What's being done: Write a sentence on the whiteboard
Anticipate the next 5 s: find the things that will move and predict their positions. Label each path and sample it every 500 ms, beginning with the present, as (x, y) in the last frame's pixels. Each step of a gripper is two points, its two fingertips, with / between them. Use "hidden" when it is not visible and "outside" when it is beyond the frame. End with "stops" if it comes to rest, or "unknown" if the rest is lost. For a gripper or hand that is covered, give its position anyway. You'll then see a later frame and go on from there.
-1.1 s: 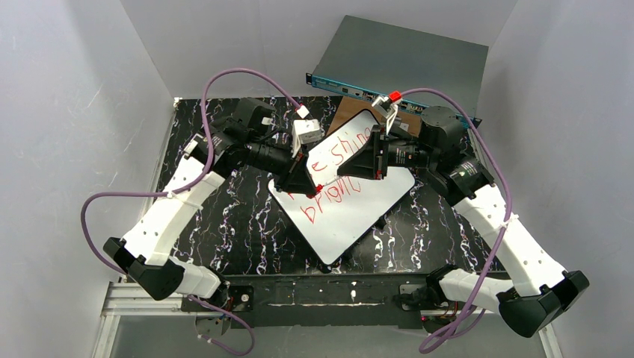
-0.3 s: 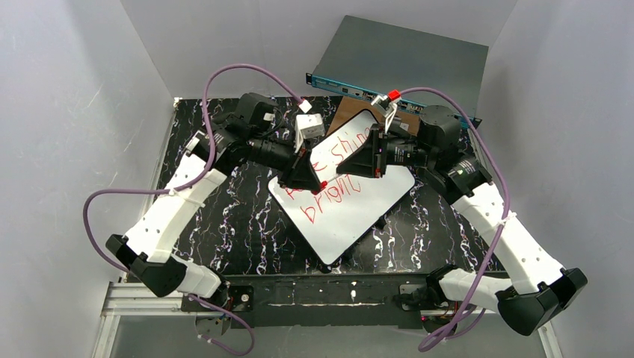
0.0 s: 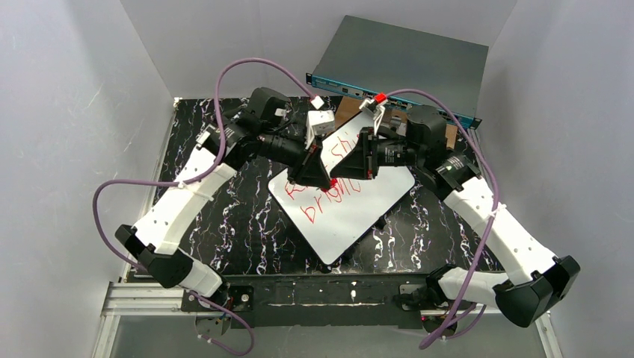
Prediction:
white marker pen: (348, 172) (346, 174) (344, 176) (343, 177) (341, 179) (340, 178) (341, 175) (336, 171) (337, 178) (385, 196) (417, 215)
red marker cap: (331, 184) (324, 190) (320, 194) (320, 193) (321, 192) (321, 191) (324, 187) (322, 185) (326, 190) (375, 206) (408, 223)
robot's left gripper: (330, 183)/(331, 185) (333, 184)/(333, 186) (320, 193)/(320, 195) (320, 193)/(321, 195) (320, 192)/(321, 194) (320, 191)/(320, 193) (321, 190)/(321, 192) (324, 184)/(325, 186) (324, 181)/(325, 182) (331, 155)/(344, 175) (311, 153)/(330, 179)
robot's right gripper: (330, 172)/(330, 171) (332, 172)/(332, 171) (342, 168)/(343, 167) (342, 168)/(342, 168) (341, 170)/(341, 169) (338, 173)/(339, 172) (335, 172)/(336, 171) (329, 172)/(330, 171) (321, 166)/(322, 166) (333, 172)/(334, 172) (398, 195)/(400, 196)

